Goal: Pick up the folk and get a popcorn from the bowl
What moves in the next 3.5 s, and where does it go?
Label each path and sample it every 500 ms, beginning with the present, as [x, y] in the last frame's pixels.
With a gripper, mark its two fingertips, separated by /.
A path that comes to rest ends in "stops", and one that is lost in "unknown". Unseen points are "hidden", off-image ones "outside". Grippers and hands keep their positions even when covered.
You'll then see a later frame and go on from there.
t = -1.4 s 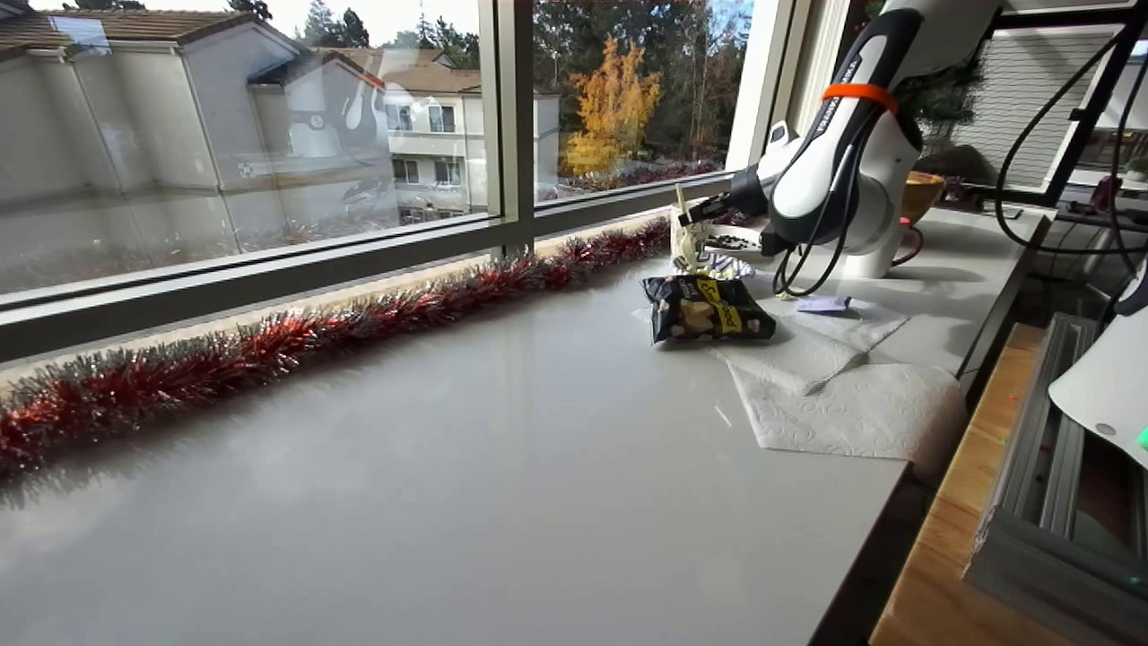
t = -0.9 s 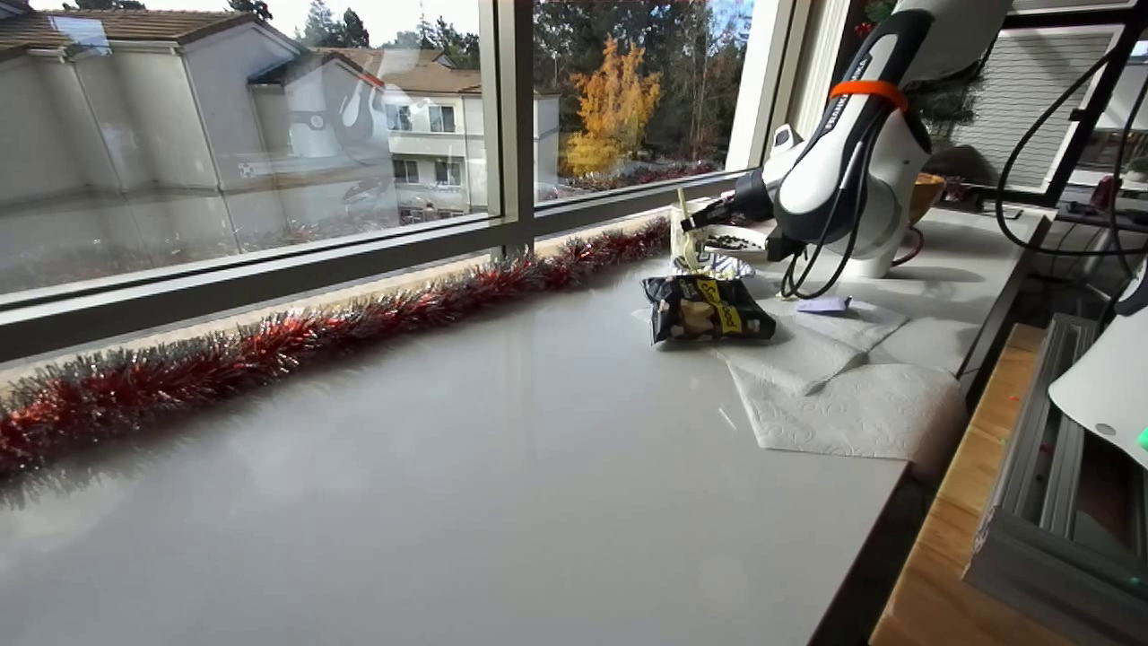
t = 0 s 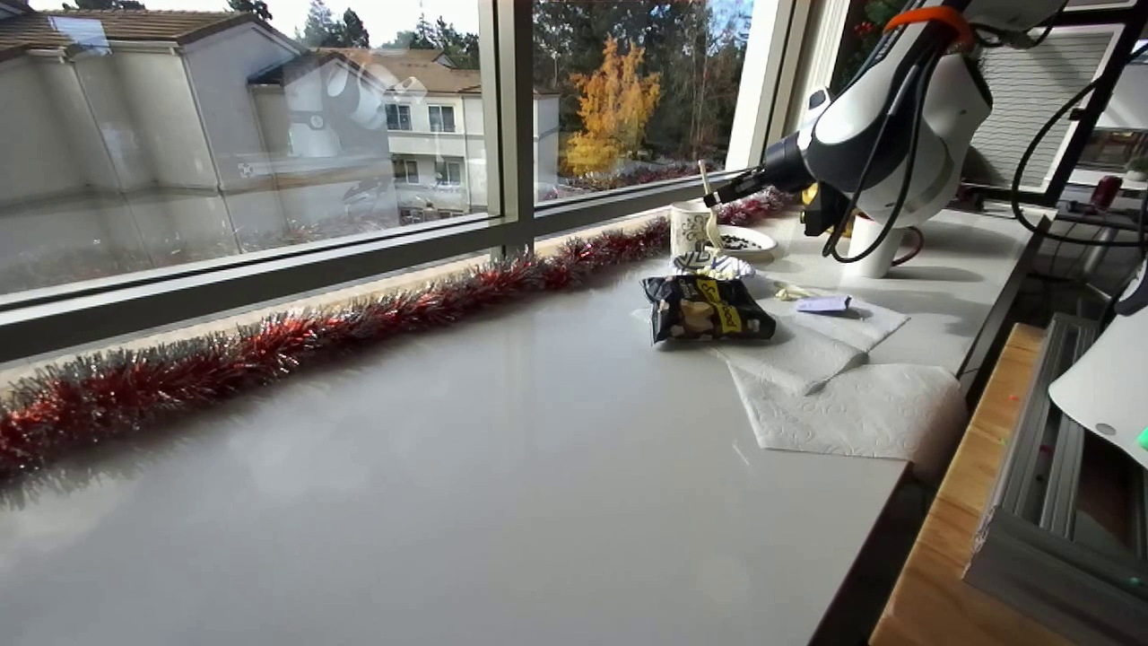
pale yellow plastic fork: [712, 206] [717, 220] [700, 243] [705, 245] [726, 252] [767, 277] [807, 301] [834, 318]
gripper: [710, 200]/[706, 202] [718, 215]/[714, 217] [699, 240]/[696, 243] [698, 235]/[694, 238] [723, 246]/[719, 248] [781, 271]/[777, 273] [821, 303]/[818, 306] [817, 300]/[813, 304]

